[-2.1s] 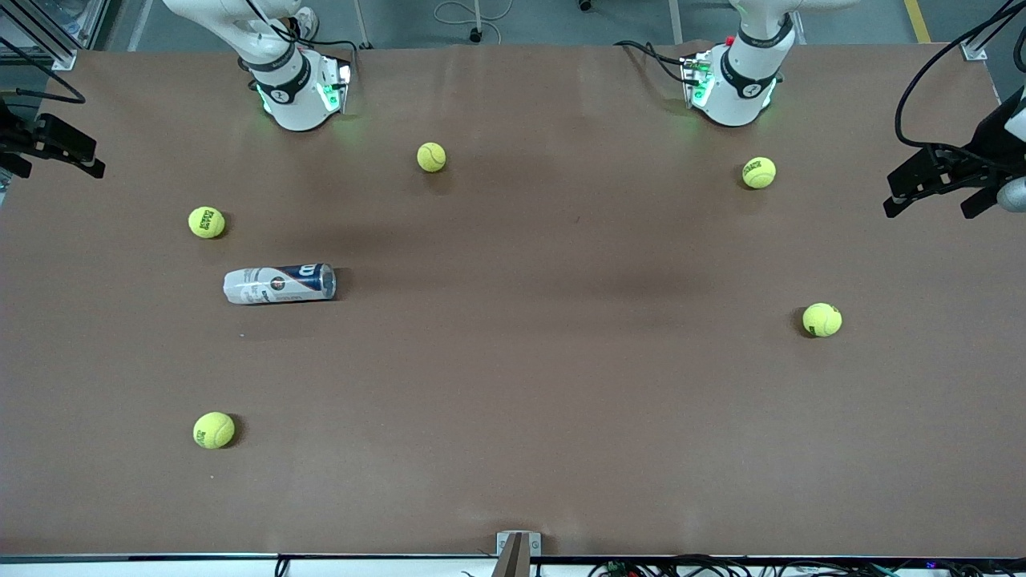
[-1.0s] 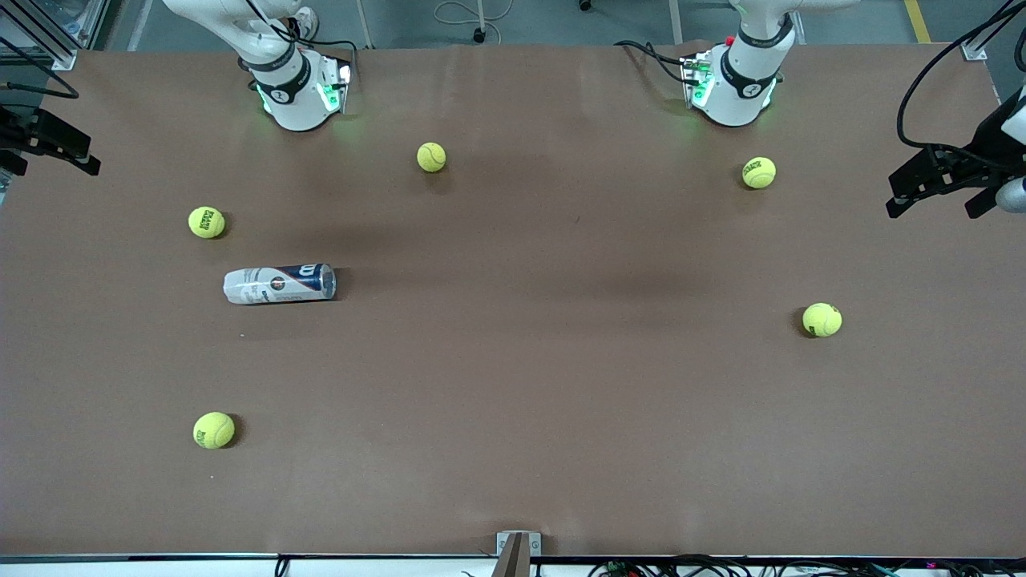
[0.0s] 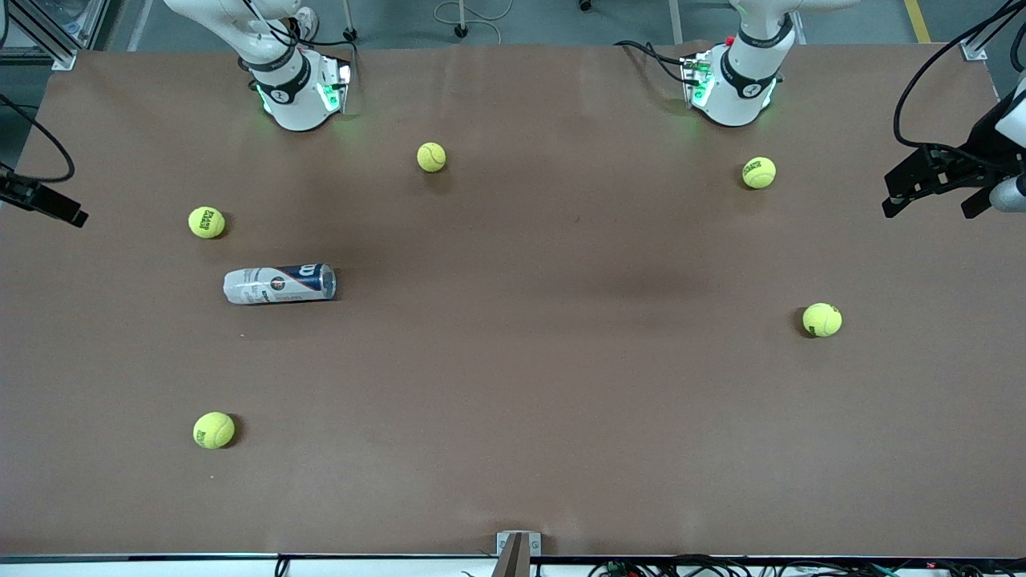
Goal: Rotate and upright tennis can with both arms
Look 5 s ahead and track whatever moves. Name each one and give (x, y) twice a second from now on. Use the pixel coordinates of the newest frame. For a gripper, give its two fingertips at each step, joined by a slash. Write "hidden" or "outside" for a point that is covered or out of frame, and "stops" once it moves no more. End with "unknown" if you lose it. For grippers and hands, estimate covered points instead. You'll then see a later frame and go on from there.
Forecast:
robot's right gripper: (23, 199)/(82, 222) (119, 210)/(141, 259) (177, 227)/(185, 277) (209, 239)/(209, 286) (229, 271)/(223, 314) (242, 269)/(237, 310) (248, 270)/(243, 310) (258, 269)/(253, 309) (268, 269)/(265, 306) (269, 273)/(266, 302) (271, 270)/(269, 298)

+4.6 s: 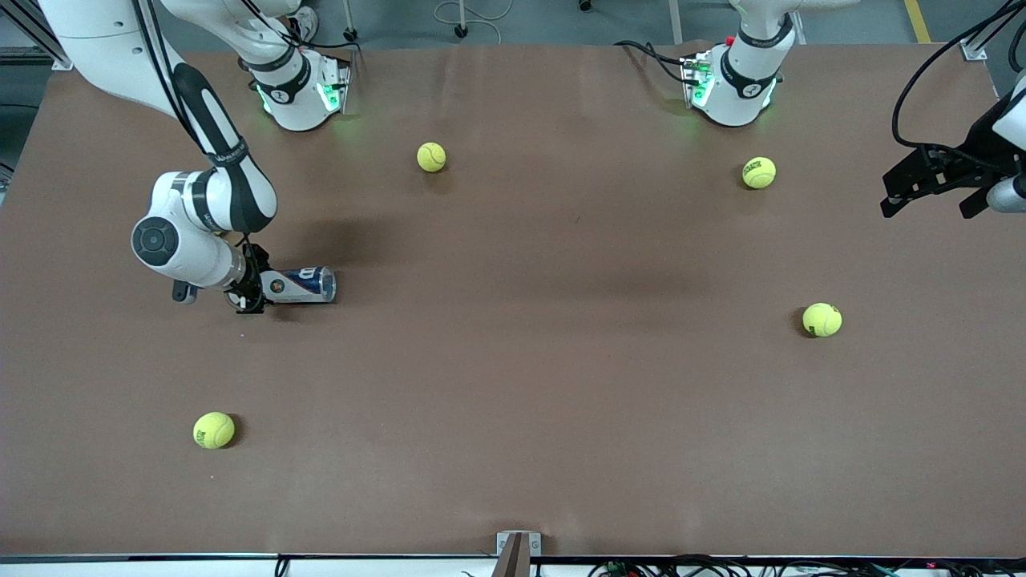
white and blue tennis ball can: (281, 285) (294, 283) (339, 281) (419, 280) (495, 283) (539, 285) (564, 284) stops
robot's right gripper: (269, 274)/(266, 301) (274, 270)/(272, 298) (322, 271)/(321, 301) (409, 265)/(407, 296) (484, 275)/(483, 305) (529, 273)/(528, 303) (552, 271)/(552, 300) (548, 279)/(549, 307) (548, 277)/(552, 307) stops

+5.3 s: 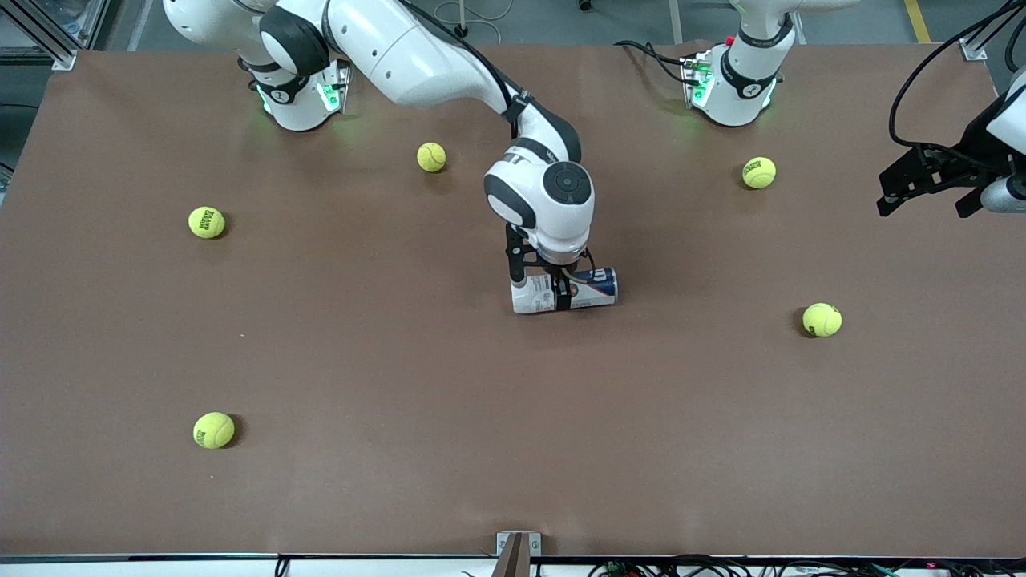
white and blue tennis ball can: (564, 290) (564, 290) (564, 290) (564, 290) (564, 290) (564, 290) (564, 290) (565, 292) (569, 300) (585, 304) (606, 302)
robot's left gripper: (883, 211)/(956, 212) (870, 214)/(940, 216) (825, 214)/(888, 215) (724, 229)/(773, 234) (665, 263)/(697, 260) (634, 285)/(649, 285) (607, 294)/(620, 294) (594, 294)/(604, 294) (599, 301)/(601, 301) (609, 311)/(609, 311) (630, 305)/(632, 305)
robot's right gripper: (553, 267)/(559, 305) (558, 251)/(565, 291) (483, 272)/(504, 315) (366, 294)/(404, 328) (235, 296)/(286, 313) (125, 282)/(181, 288) (74, 269)/(135, 275) (61, 269)/(123, 274) (63, 256)/(126, 261) (72, 244)/(134, 249) (68, 238)/(131, 243)

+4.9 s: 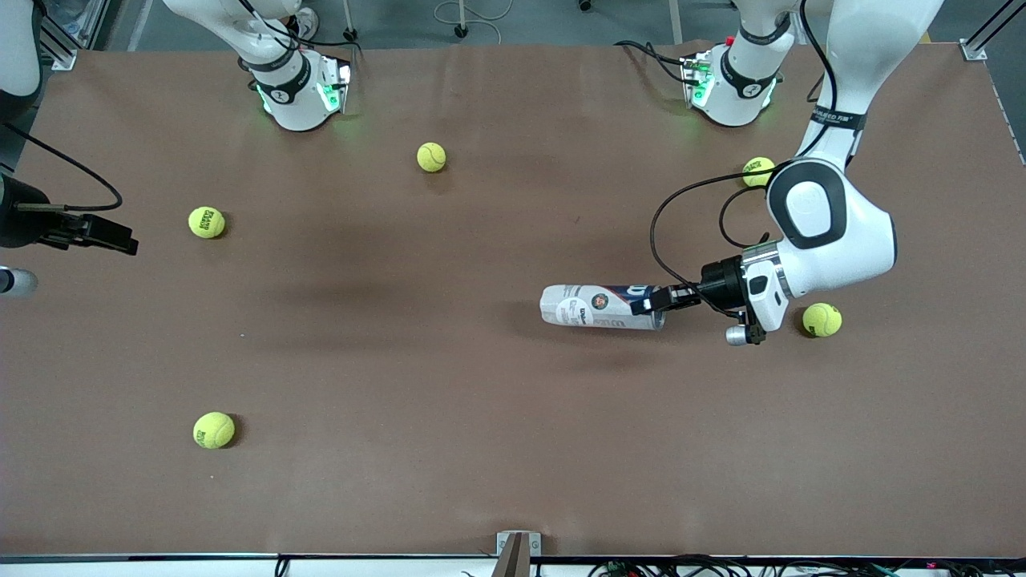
white and blue tennis ball can: (603, 306) (619, 288) (577, 274) (547, 262) (536, 258) stops
robot's left gripper: (631, 310)/(632, 310) (631, 292)/(633, 292) (581, 269)/(583, 268) (528, 262)/(530, 261) (518, 261)/(523, 260) (501, 266)/(535, 257) (493, 259)/(535, 249) (590, 294)/(645, 276) (740, 299)/(803, 286) (857, 256)/(927, 253) (890, 240)/(963, 242)
robot's right gripper: (70, 242)/(132, 247) (55, 214)/(120, 219) (56, 185)/(120, 191) (47, 172)/(112, 177) stops

